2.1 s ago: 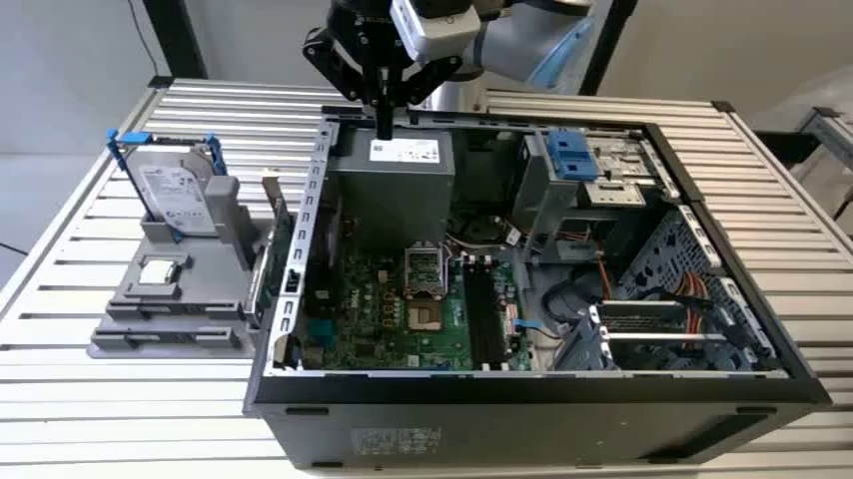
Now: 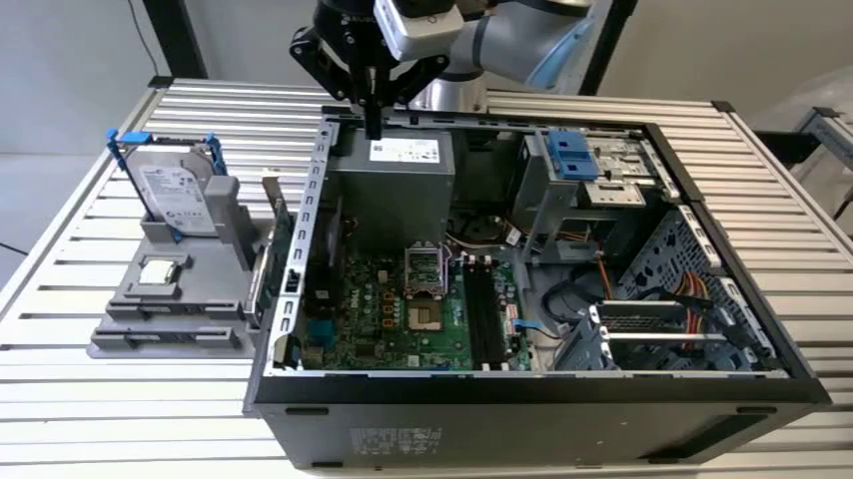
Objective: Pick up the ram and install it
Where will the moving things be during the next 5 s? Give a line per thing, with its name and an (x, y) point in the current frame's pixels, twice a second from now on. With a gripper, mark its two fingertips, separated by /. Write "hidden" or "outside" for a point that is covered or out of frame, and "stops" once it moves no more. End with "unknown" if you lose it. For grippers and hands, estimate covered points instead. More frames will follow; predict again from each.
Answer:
gripper: (376, 134)/(376, 134) (369, 134)/(369, 134) (360, 133)/(360, 133) (353, 133)/(353, 133) (344, 133)/(344, 133) (337, 133)/(337, 133) (330, 133)/(330, 133) (325, 133)/(325, 133) (317, 133)/(317, 133) (310, 133)/(310, 133) (303, 133)/(303, 133)

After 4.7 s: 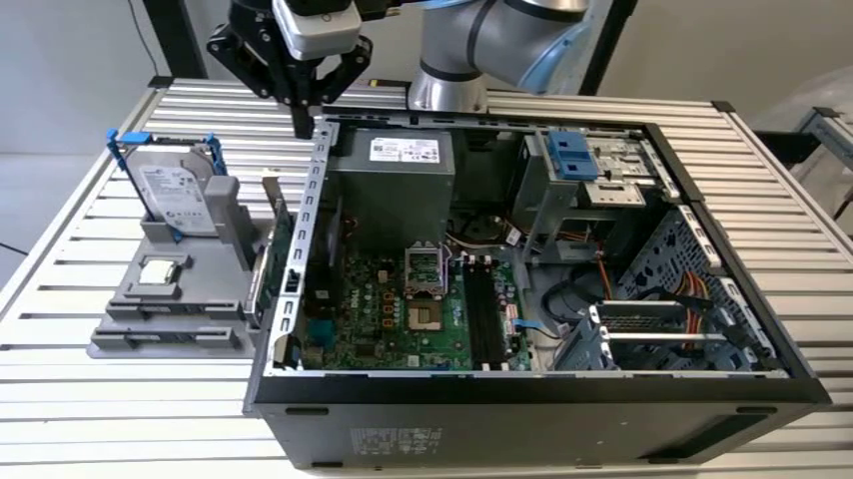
gripper: (307, 133)/(307, 133) (301, 133)/(301, 133) (295, 133)/(295, 133) (289, 133)/(289, 133) (283, 133)/(283, 133) (277, 133)/(277, 133) (270, 133)/(270, 133) (264, 133)/(264, 133) (258, 133)/(258, 133) (251, 133)/(251, 133) (244, 133)/(244, 133)

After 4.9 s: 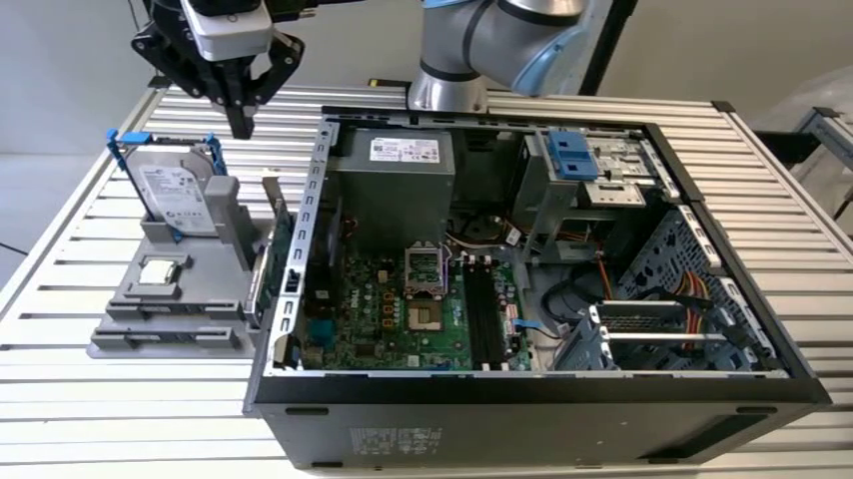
gripper: (246, 133)/(246, 133) (239, 132)/(239, 132) (232, 132)/(232, 132) (225, 132)/(225, 132) (218, 132)/(218, 132) (211, 132)/(211, 132) (203, 132)/(203, 132) (196, 132)/(196, 132) (188, 132)/(188, 132) (181, 132)/(181, 132) (173, 132)/(173, 132)

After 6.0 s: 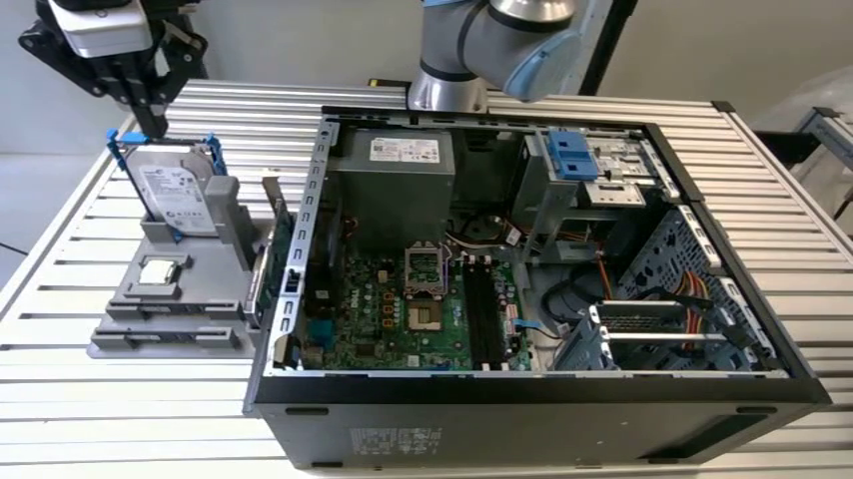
gripper: (158, 131)/(158, 131) (150, 131)/(150, 131) (144, 131)/(144, 131) (142, 131)/(142, 131) (144, 131)/(144, 131) (142, 131)/(142, 131) (142, 131)/(142, 131) (141, 133)/(141, 133) (140, 135)/(140, 135) (138, 138)/(138, 138) (136, 141)/(136, 141)

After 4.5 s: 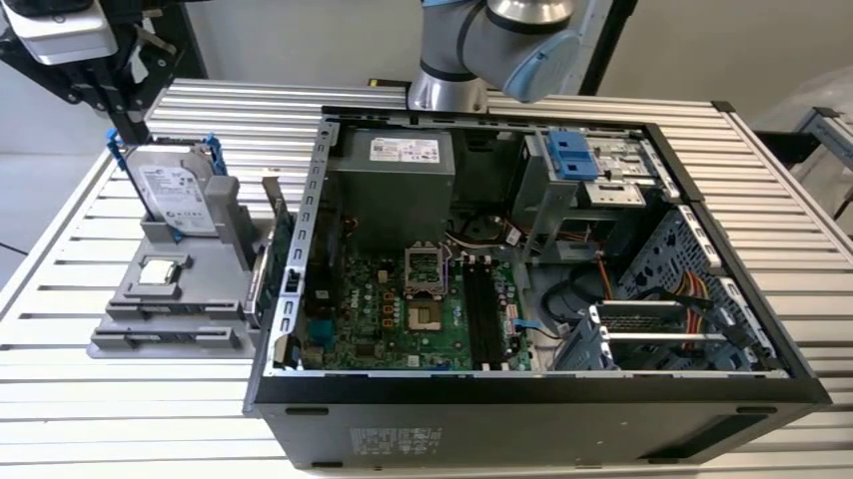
gripper: (138, 138)/(138, 138) (136, 141)/(136, 141) (133, 145)/(133, 145) (131, 149)/(131, 149) (127, 153)/(127, 153) (124, 158)/(124, 158) (121, 163)/(121, 163) (116, 170)/(116, 170) (113, 175)/(113, 175) stops

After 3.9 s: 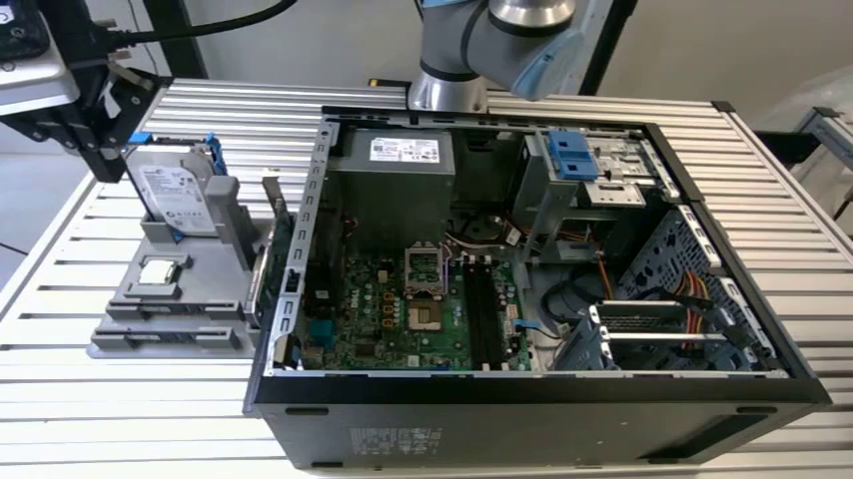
gripper: (114, 174)/(114, 174) (111, 179)/(111, 179) (110, 180)/(110, 180) (112, 181)/(112, 181) (109, 183)/(109, 183) (105, 187)/(105, 187) (102, 192)/(102, 192) (98, 199)/(98, 199) stops

